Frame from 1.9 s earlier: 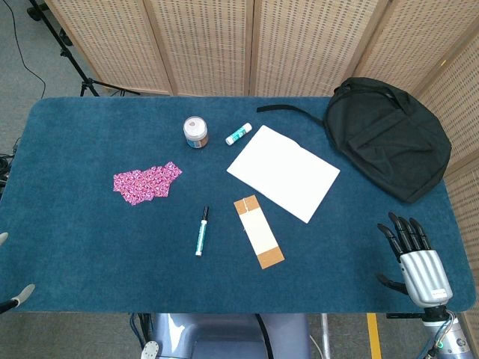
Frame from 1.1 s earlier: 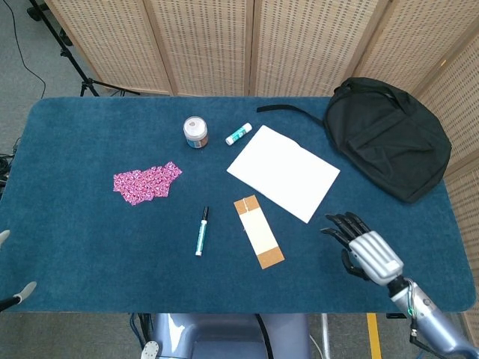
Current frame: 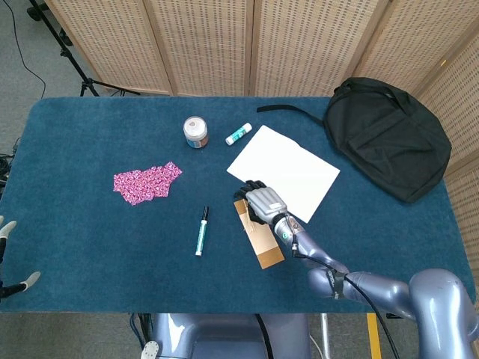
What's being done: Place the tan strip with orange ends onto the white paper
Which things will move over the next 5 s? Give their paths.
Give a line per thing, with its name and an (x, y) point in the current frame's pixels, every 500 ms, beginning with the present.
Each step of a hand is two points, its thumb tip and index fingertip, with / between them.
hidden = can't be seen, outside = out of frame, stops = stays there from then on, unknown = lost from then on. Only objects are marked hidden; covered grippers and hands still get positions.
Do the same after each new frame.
tan strip with orange ends: (259, 232) (259, 232) (264, 243) (266, 248) stops
left robot hand: (39, 273)/(15, 222) (38, 272)/(14, 221) (41, 274)/(18, 222) (44, 275)/(22, 224) (46, 275)/(26, 224) (49, 275)/(31, 224) stops
right robot hand: (250, 209)/(234, 196) (254, 212)/(239, 199) (270, 224)/(254, 211) (280, 233)/(263, 221) (279, 247)/(261, 237) (270, 273)/(252, 269) (265, 275)/(249, 274) (266, 276)/(250, 274) (266, 278)/(252, 276) stops

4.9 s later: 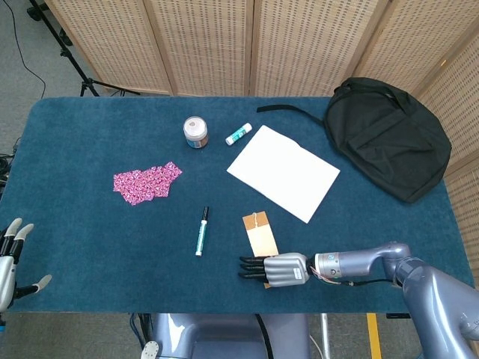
tan strip with orange ends: (264, 250) (263, 247) (257, 225) (275, 174) (288, 169) (299, 169) (301, 172) (302, 174) stops
right robot hand: (265, 281)/(251, 279) (264, 278)/(249, 275) (261, 259)/(246, 255) (266, 199)/(253, 188) (275, 190)/(264, 177) (284, 188)/(273, 174) (284, 191)/(273, 178) (285, 194)/(274, 182) stops

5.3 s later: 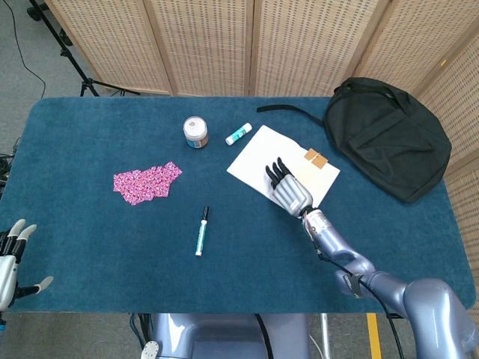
right robot hand: (282, 196)/(271, 182) (278, 197)/(263, 182) (295, 203)/(281, 185) (306, 203)/(291, 180) (306, 205)/(292, 184) (301, 206)/(287, 185) (299, 204)/(284, 183) (301, 202)/(286, 182) (301, 202)/(286, 182) (301, 202)/(284, 181) (306, 204)/(286, 174)

